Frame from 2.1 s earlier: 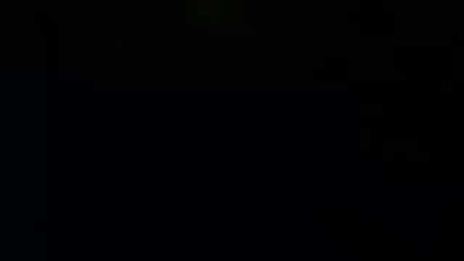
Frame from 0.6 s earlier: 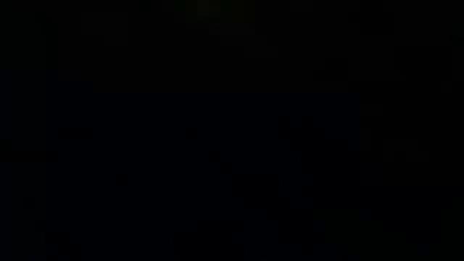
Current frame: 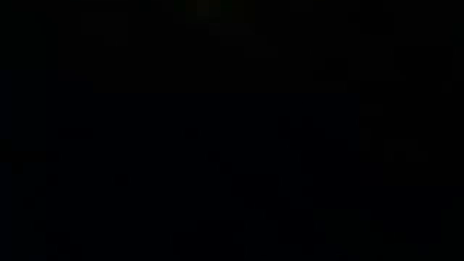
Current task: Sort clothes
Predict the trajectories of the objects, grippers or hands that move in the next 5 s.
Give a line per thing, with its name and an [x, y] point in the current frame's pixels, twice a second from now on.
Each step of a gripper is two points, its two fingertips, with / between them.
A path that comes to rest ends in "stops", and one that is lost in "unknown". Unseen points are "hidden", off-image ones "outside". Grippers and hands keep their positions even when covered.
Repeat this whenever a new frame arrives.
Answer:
blue plaid shirt: [232, 134] [232, 134] [241, 136] [283, 139] [281, 112] [247, 79] [246, 79] [241, 94] [238, 103] stops
right gripper: outside outside outside [249, 121]/[263, 121] [245, 102]/[257, 102] outside outside outside outside [231, 95]/[254, 94] [224, 115]/[257, 119]

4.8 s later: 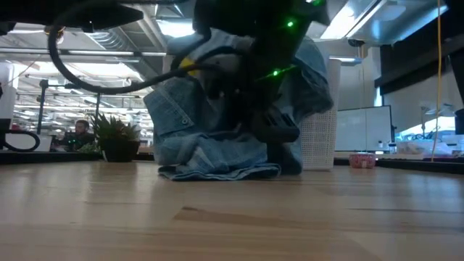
blue plaid shirt: [238, 103] [236, 105] [237, 102] [252, 77] [267, 52] [264, 57] [264, 57] [264, 58] [263, 64] [260, 78] [258, 81]
right gripper: [226, 135]/[267, 139] [220, 86]/[242, 88] [219, 43]/[226, 44] [238, 26]/[246, 26] [258, 9]/[265, 9] outside outside [286, 54]/[294, 52] [263, 38]/[275, 37] [265, 67]/[274, 68] [280, 50]/[286, 53]

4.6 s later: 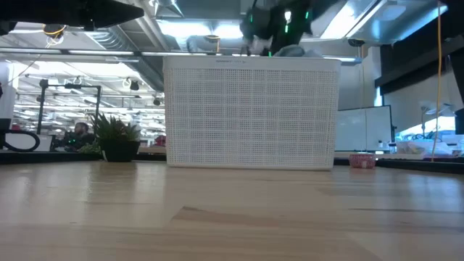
left gripper: [144, 10]/[143, 15] [139, 14]/[138, 19] [134, 17]/[132, 22] [123, 36]/[121, 41] [115, 25]/[113, 30] [114, 40]/[112, 45] [113, 46]/[112, 51] [119, 50]/[118, 55] [122, 55]/[120, 60] stops
right gripper: [265, 73]/[274, 74] [283, 44]/[289, 48] [302, 16]/[303, 22] [315, 28]/[315, 34] [336, 47]/[336, 54] [349, 41]/[355, 53] [371, 51]/[368, 59] stops

